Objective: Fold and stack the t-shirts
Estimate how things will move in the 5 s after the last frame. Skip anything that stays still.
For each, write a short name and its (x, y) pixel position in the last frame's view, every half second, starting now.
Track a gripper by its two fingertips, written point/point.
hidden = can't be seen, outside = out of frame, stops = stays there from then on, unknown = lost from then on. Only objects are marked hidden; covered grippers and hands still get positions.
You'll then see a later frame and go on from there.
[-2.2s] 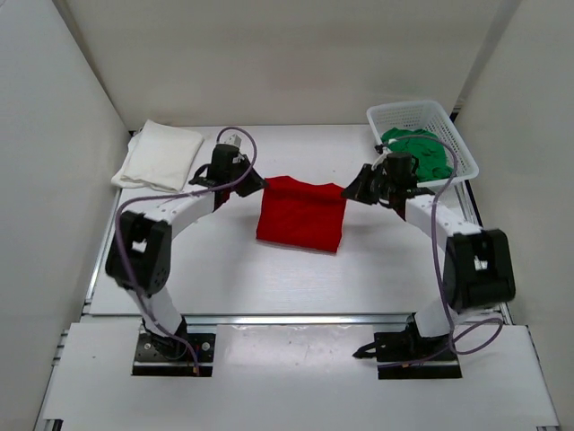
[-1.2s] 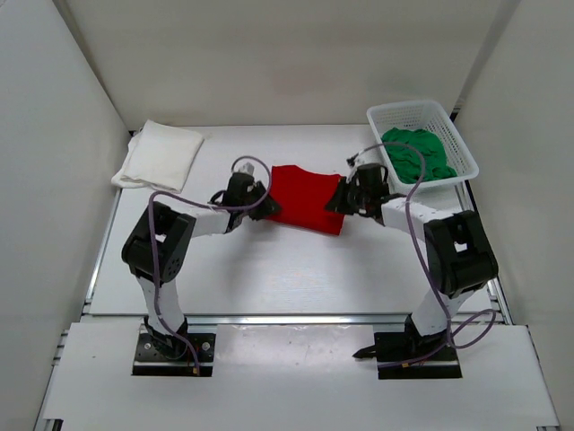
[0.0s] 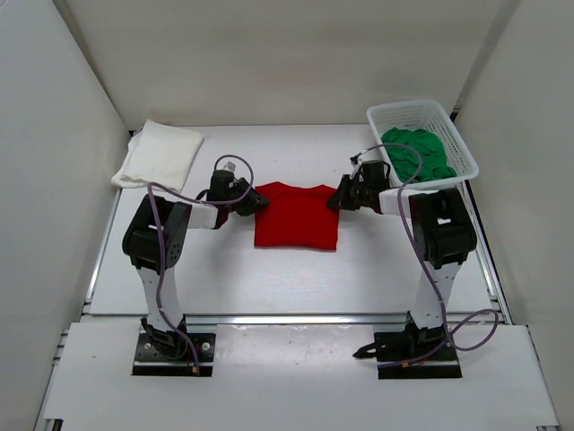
red t-shirt: (297, 216) (299, 216) (302, 216) (309, 198) (245, 181) (173, 166) stops
green t-shirt: (417, 155) (417, 155) (417, 155) (417, 155) (417, 155) (417, 155) (417, 155) (417, 155) (417, 155) (417, 154) (392, 132)
robot's left gripper: (265, 204)/(268, 201) (245, 202)/(257, 195) (266, 213)/(275, 209) (291, 185)/(291, 185) (192, 133)/(192, 132) (150, 186)/(154, 163) (265, 167)/(267, 166) (296, 265)/(299, 265) (292, 266)/(296, 266) (282, 250)/(286, 250) (273, 241)/(277, 240)
robot's right gripper: (327, 204)/(328, 205) (319, 195)/(332, 196) (330, 227)/(344, 228) (340, 231)/(352, 233) (339, 233)/(350, 235) (326, 250)/(337, 250) (365, 182)/(367, 183) (414, 147)/(426, 152) (409, 157)/(422, 161) (414, 155)/(417, 155) (417, 79)/(420, 79)

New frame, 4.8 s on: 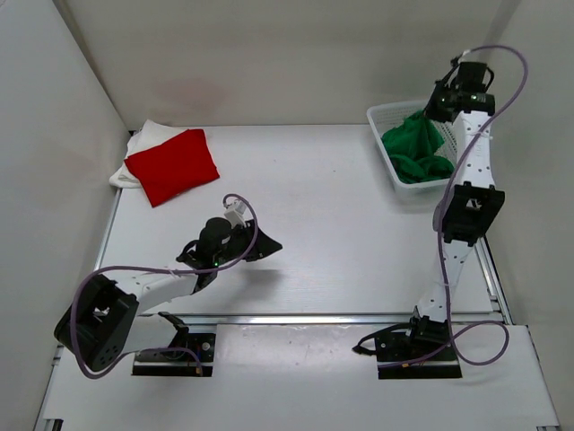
green t-shirt: (416, 151) (348, 95) (303, 233) stops
robot's left gripper: (277, 245)/(281, 245) (245, 229)/(248, 227) (231, 232)/(236, 229) (245, 250)/(258, 248) (272, 250)/(284, 250) (276, 259)/(287, 253) (282, 259)/(289, 253) (288, 250)/(290, 247) (283, 251)/(291, 241) (285, 247)/(289, 241) (286, 243)/(286, 243)
robot's right gripper: (420, 114)/(423, 115) (399, 26)/(401, 24) (348, 193)/(349, 194) (352, 173)/(354, 174) (360, 197)/(370, 200) (350, 237)/(359, 240) (347, 245)/(355, 246) (343, 253)/(351, 254) (352, 249)/(361, 252) (352, 249)/(361, 251) (353, 245)/(363, 247)

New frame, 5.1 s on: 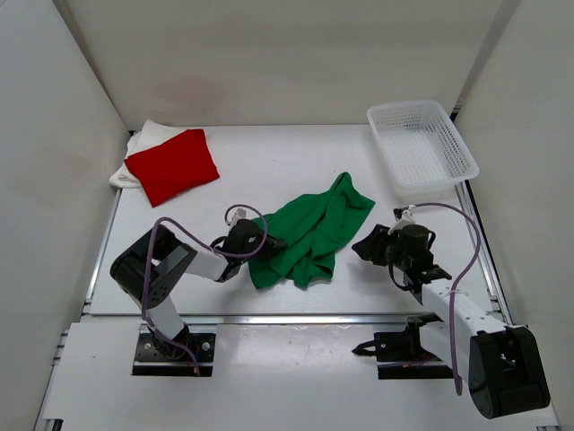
green t-shirt: (307, 234) (305, 234) (304, 233) (304, 233) (304, 233) (304, 233) (301, 229) (301, 189) (300, 157) (298, 153) (291, 220)
robot's left gripper: (285, 243)/(285, 243) (267, 232)/(267, 232) (258, 232)/(258, 232) (276, 251)/(285, 247) (280, 248)/(285, 246) (283, 243)/(283, 243) (267, 220)/(267, 220) (243, 184)/(243, 184) (201, 72)/(201, 72) (181, 164)/(181, 164) (186, 232)/(187, 227)
robot's right gripper: (354, 245)/(363, 247) (362, 239)/(373, 243) (362, 210)/(373, 215) (359, 217)/(370, 222) (361, 216)/(372, 221) (362, 196)/(374, 201) (358, 192)/(360, 193) (366, 167)/(368, 167) (375, 43)/(378, 43) (360, 182)/(362, 181) (358, 252)/(366, 253)

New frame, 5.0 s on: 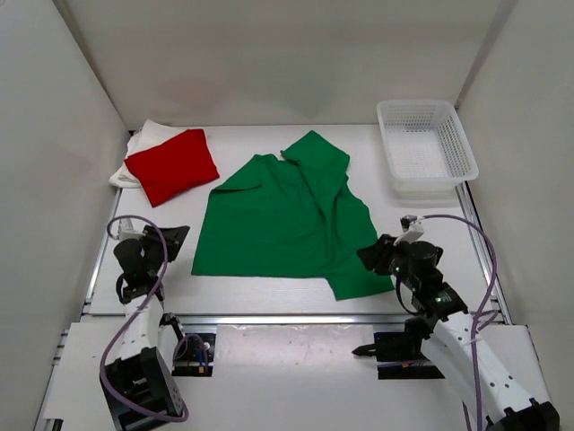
green t-shirt: (291, 220) (291, 220) (289, 211) (289, 211) (289, 211) (289, 211) (289, 211) (292, 210) (295, 208) (300, 194) (297, 170)
robot's left gripper: (186, 232)/(187, 227) (245, 222)/(245, 222) (238, 202)/(238, 202) (231, 203)/(241, 192) (181, 241)/(185, 237) (188, 258)/(192, 252) (189, 252)/(189, 252) (209, 234)/(209, 234) (224, 230)/(224, 230) (228, 213)/(228, 213) (150, 101)/(150, 101)
robot's right gripper: (358, 252)/(366, 253) (346, 227)/(349, 228) (356, 213)/(358, 213) (344, 196)/(353, 198) (343, 241)/(350, 241) (341, 258)/(348, 258) (351, 256)/(364, 258) (367, 279)/(381, 283) (372, 285)/(384, 289) (377, 253)/(380, 254) (431, 76)/(436, 77)

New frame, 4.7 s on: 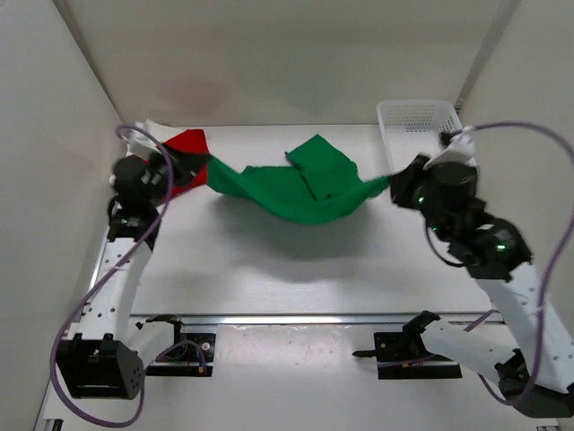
green t-shirt: (299, 184) (295, 158) (291, 132) (288, 123) (286, 147) (292, 184) (296, 203) (297, 197) (298, 191) stops
robot's left gripper: (207, 154)/(207, 154) (156, 100)/(156, 100) (212, 125)/(212, 125) (158, 51)/(158, 51) (187, 186)/(187, 186) (184, 227)/(184, 227) (194, 239)/(194, 239) (200, 215)/(200, 215) (199, 193)/(199, 193) (200, 195)/(205, 186) (200, 225)/(206, 215)
robot's right gripper: (389, 177)/(392, 178) (425, 57)/(429, 58) (378, 101)/(380, 101) (429, 9)/(433, 8) (380, 215)/(383, 215) (370, 259)/(373, 260) (376, 271)/(378, 272) (378, 227)/(380, 228) (372, 186)/(375, 187) (370, 170)/(376, 172) (377, 218)/(381, 220)

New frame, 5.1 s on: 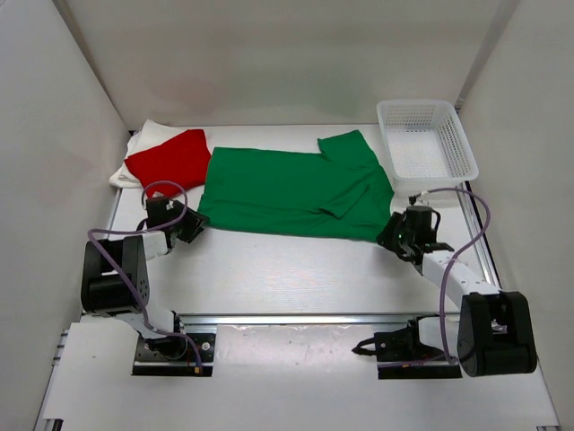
green t-shirt: (298, 189) (298, 189) (297, 203) (296, 219) (295, 224) stops
robot's left gripper: (201, 228)/(207, 218) (207, 218)/(207, 218) (194, 238)/(194, 238) (181, 265)/(195, 246) (255, 257)/(257, 256) (260, 255)/(263, 254) (249, 262)/(252, 261) (244, 262)/(247, 261) (258, 264)/(261, 263) (260, 263)/(262, 262) (256, 257)/(259, 256)
robot's right gripper: (378, 237)/(385, 240) (385, 236)/(388, 237) (396, 247)/(398, 249) (397, 249)/(412, 261) (349, 263)/(351, 263) (342, 258)/(344, 259) (338, 251)/(340, 251) (327, 213)/(329, 214) (339, 240)/(341, 240) (339, 238)/(341, 239) (322, 205)/(324, 205)

